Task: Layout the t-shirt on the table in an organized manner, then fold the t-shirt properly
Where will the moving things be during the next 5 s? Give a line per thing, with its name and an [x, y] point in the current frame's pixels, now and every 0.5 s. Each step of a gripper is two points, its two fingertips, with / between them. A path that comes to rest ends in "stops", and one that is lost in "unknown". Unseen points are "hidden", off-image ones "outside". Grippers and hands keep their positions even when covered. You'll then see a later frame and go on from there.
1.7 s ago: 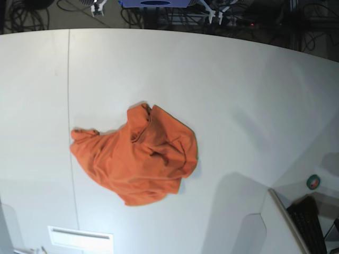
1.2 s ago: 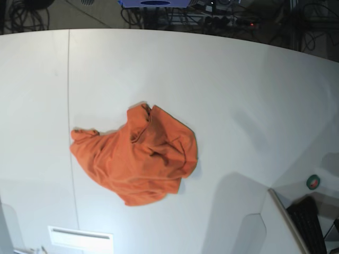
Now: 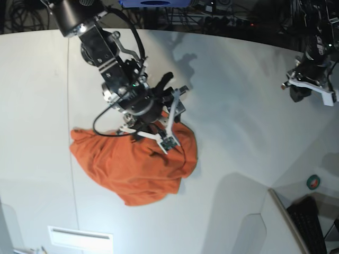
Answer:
orange t-shirt: [141, 155] [141, 155] [139, 151] [119, 133] [93, 114] [90, 114] [93, 113] [123, 114] [134, 116] [134, 116] [132, 114]
robot's left gripper: [300, 96]/[293, 99] [318, 103]/[302, 112] [306, 113]/[290, 122] [290, 121]/[272, 129] [290, 121]/[272, 128] [189, 136]/[189, 136] [123, 111]/[123, 111] [171, 95]/[171, 95] [270, 115]/[270, 115] [291, 103]/[279, 105] [291, 102]/[272, 104]
robot's right gripper: [177, 124]/[159, 135] [178, 126]/[162, 138] [168, 107]/[168, 107] [82, 87]/[82, 87] [49, 104]/[41, 104] [66, 111]/[61, 111] [45, 101]/[44, 101] [80, 146]/[79, 146] [82, 106]/[64, 106] [107, 77]/[87, 74] [131, 83]/[114, 79]

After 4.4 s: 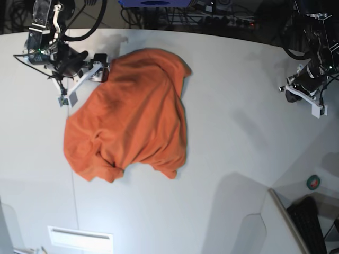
orange t-shirt: [134, 116] [132, 115] [130, 113] [127, 110] [124, 107] [123, 151] [123, 195] [132, 156] [140, 132] [134, 127] [128, 126]
robot's left gripper: [292, 99]/[287, 101] [291, 102]/[273, 104] [227, 106]/[207, 104] [186, 140]/[168, 144] [161, 132]/[160, 133] [178, 193]/[176, 194] outside [205, 150]/[177, 149] [238, 125]/[207, 126] [221, 140]/[221, 140] [203, 145]/[203, 145]
robot's right gripper: [104, 81]/[83, 79] [126, 82]/[109, 77] [110, 79]/[109, 79] [108, 74]/[107, 74] [105, 71]/[105, 71] [77, 148]/[76, 148] [48, 209]/[47, 209] [61, 125]/[60, 125] [62, 108]/[61, 108] [47, 109]/[47, 109] [48, 104]/[47, 104]

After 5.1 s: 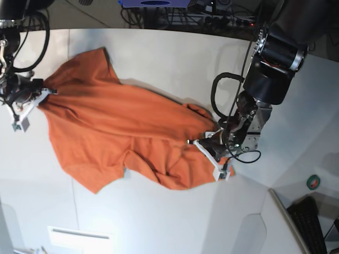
orange t-shirt: [128, 125] [123, 125] [120, 123] [114, 120] [139, 135] [137, 138] [137, 138] [137, 138] [138, 137] [150, 127] [150, 127]
robot's left gripper: [207, 148]/[207, 148] [228, 158]/[228, 158] [222, 175]/[222, 175] [205, 129]/[204, 129] [235, 159]/[235, 159] [224, 190]/[223, 190] [226, 134]/[226, 134] [244, 113]/[244, 113] [233, 107]/[233, 107] [262, 93]/[262, 93] [281, 93]/[280, 93]
robot's right gripper: [44, 102]/[44, 102] [28, 102]/[27, 102] [17, 111]/[16, 111] [4, 115]/[3, 115] [33, 120]/[32, 120] [34, 124]/[33, 124] [33, 108]/[26, 106] [41, 95]/[41, 95] [45, 91]/[45, 91] [42, 82]/[42, 82] [36, 76]/[36, 76]

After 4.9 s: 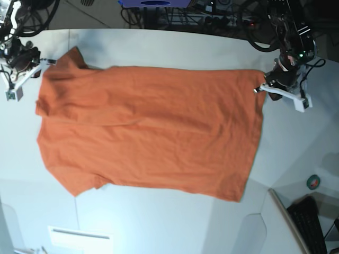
orange t-shirt: [150, 127] [150, 127] [150, 127] [150, 126] [150, 126] [150, 126] [142, 125] [132, 146] [109, 207] [108, 222] [134, 173]
robot's left gripper: [273, 98]/[273, 98] [278, 69]/[265, 82] [271, 75]/[257, 91] [257, 78]/[257, 79] [258, 78]/[257, 79] [258, 78]/[257, 78] [267, 98]/[266, 98] [243, 189]/[242, 189] outside [227, 250]/[226, 251] [230, 142]/[230, 142]
robot's right gripper: [36, 78]/[36, 78] [52, 74]/[40, 73] [49, 60]/[36, 55] [49, 69]/[37, 61] [61, 75]/[49, 69] [63, 66]/[56, 62] [42, 59]/[41, 59] [24, 157]/[23, 157] [2, 240]/[2, 240] outside [52, 112]/[51, 112]

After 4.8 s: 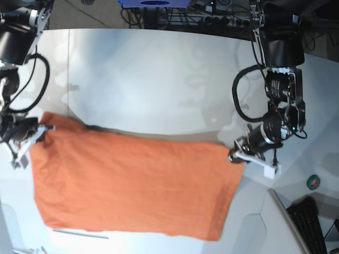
orange t-shirt: [131, 181] [137, 160] [144, 139] [142, 144] [141, 150] [141, 152] stops
robot's left gripper: [233, 163]/[232, 163] [242, 129]/[242, 130] [259, 107]/[258, 108] [254, 124]/[253, 124] [252, 137]/[251, 138] [248, 143]/[247, 143] [250, 155]/[250, 155] [248, 158]/[247, 159] [248, 152]/[247, 153] [253, 151]/[244, 161] [285, 127]/[273, 142]
robot's right gripper: [40, 144]/[40, 144] [45, 88]/[45, 88] [50, 92]/[49, 92] [56, 118]/[55, 118] [55, 126]/[54, 126] [54, 140]/[54, 140] [53, 141]/[52, 141] [58, 146]/[57, 146] [58, 146]/[57, 146] [50, 147]/[40, 142] [36, 130]/[23, 118]

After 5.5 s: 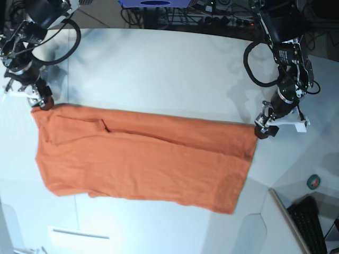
orange t-shirt: [142, 154] [142, 154] [142, 154] [142, 154] [147, 129] [147, 95] [147, 93] stops
robot's left gripper: [271, 120]/[260, 136] [272, 120]/[261, 136] [259, 132]/[248, 147] [249, 135]/[248, 135] [264, 108]/[263, 109] [265, 75]/[264, 75] [264, 69]/[264, 69] [299, 63]/[284, 77] [312, 110]/[293, 119] [296, 120]/[275, 126] [296, 122]/[276, 128]
robot's right gripper: [46, 109]/[41, 94] [45, 119]/[43, 103] [42, 120]/[40, 104] [47, 114]/[47, 112] [42, 88]/[42, 87] [42, 48]/[41, 47] [41, 47]/[41, 46] [34, 47]/[31, 36] [18, 117]/[8, 110] [61, 152]/[48, 149] [55, 143]/[47, 142]

